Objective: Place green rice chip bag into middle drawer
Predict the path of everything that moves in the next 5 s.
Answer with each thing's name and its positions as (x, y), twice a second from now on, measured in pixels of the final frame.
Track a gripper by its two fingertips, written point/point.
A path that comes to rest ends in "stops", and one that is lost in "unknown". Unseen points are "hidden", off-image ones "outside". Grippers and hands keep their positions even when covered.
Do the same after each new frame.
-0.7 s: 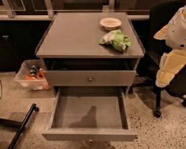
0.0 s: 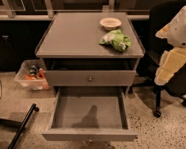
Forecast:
green rice chip bag: (116, 40) (116, 40) (116, 40) (116, 40) (116, 40) (116, 40) (116, 40) (115, 41) (114, 42) (113, 43) (117, 45)
robot gripper: (159, 83)/(157, 35) (143, 71)/(143, 39) (127, 59)/(130, 43) (117, 50)/(121, 45) (115, 48)/(120, 43) (112, 45)/(116, 39) (107, 42)/(112, 35) (103, 43)/(109, 35) (103, 46)/(108, 38) (107, 47)/(109, 43) (113, 49)/(115, 46)

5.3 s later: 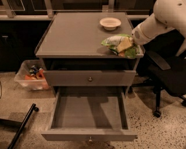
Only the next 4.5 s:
green rice chip bag: (121, 46) (125, 57) (128, 68) (123, 72) (112, 81) (103, 98) (98, 105) (94, 108) (87, 114) (85, 113)
robot gripper: (119, 50)/(120, 47) (122, 62)/(123, 59) (125, 74)/(126, 71) (120, 77)/(122, 74) (110, 86)/(111, 83) (101, 103)/(102, 100) (96, 110)/(98, 106) (92, 112)/(94, 109) (85, 117)/(87, 114) (83, 115)/(85, 112)

